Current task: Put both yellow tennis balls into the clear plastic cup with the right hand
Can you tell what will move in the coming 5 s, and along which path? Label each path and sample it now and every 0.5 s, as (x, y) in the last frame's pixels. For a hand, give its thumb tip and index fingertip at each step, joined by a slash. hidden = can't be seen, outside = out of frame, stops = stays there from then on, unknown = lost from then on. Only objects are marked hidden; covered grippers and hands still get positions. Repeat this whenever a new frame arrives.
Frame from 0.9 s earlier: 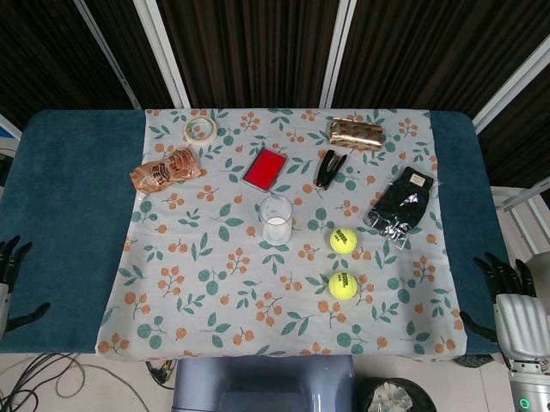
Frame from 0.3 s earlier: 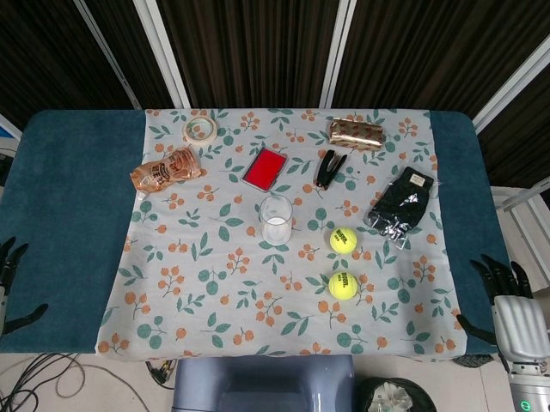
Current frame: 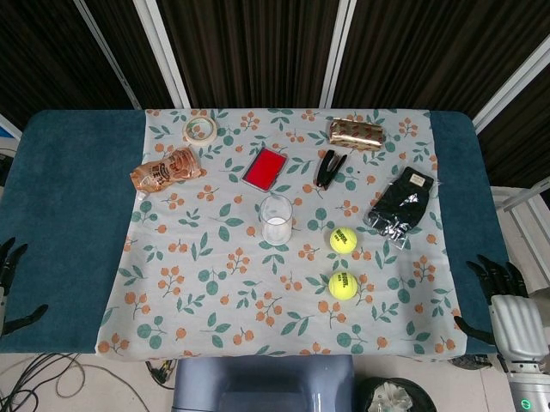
yellow tennis ball: (343, 240) (343, 240) (343, 240) (343, 240) (343, 240) (341, 240) (343, 228) (334, 190) (290, 191) (276, 208) (276, 224)
left robot hand: (48, 306)/(27, 245) (47, 306)/(27, 245) (47, 305)/(27, 244) (46, 304)/(25, 243) (43, 303)/(21, 242) (42, 303)/(19, 242) (40, 304)/(18, 243) (41, 305)/(20, 244) (40, 305)/(19, 244) (37, 303)/(15, 243) (36, 303)/(12, 243)
right robot hand: (455, 317)/(467, 262) (418, 286)/(419, 229) (362, 263)/(359, 211) (345, 262)/(340, 214) (340, 261)/(335, 218) (335, 255)/(332, 223) (336, 242)/(335, 214) (327, 205)/(324, 176) (284, 208)/(281, 175) (272, 226)/(263, 191) (281, 225)/(272, 177)

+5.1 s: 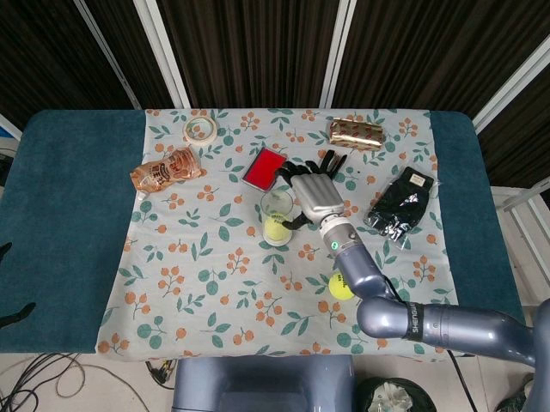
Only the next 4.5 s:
yellow tennis ball: (343, 286) (343, 286) (343, 286) (343, 286) (342, 286) (343, 273) (320, 218) (284, 196) (277, 201) (278, 214)
right robot hand: (283, 223)/(275, 173) (345, 256)/(338, 206) (360, 307)/(351, 258) (348, 314)/(339, 269) (339, 308)/(331, 269) (338, 289)/(331, 259) (316, 234)/(310, 203) (281, 213)/(276, 180) (274, 218)/(267, 187) (282, 220)/(274, 179)

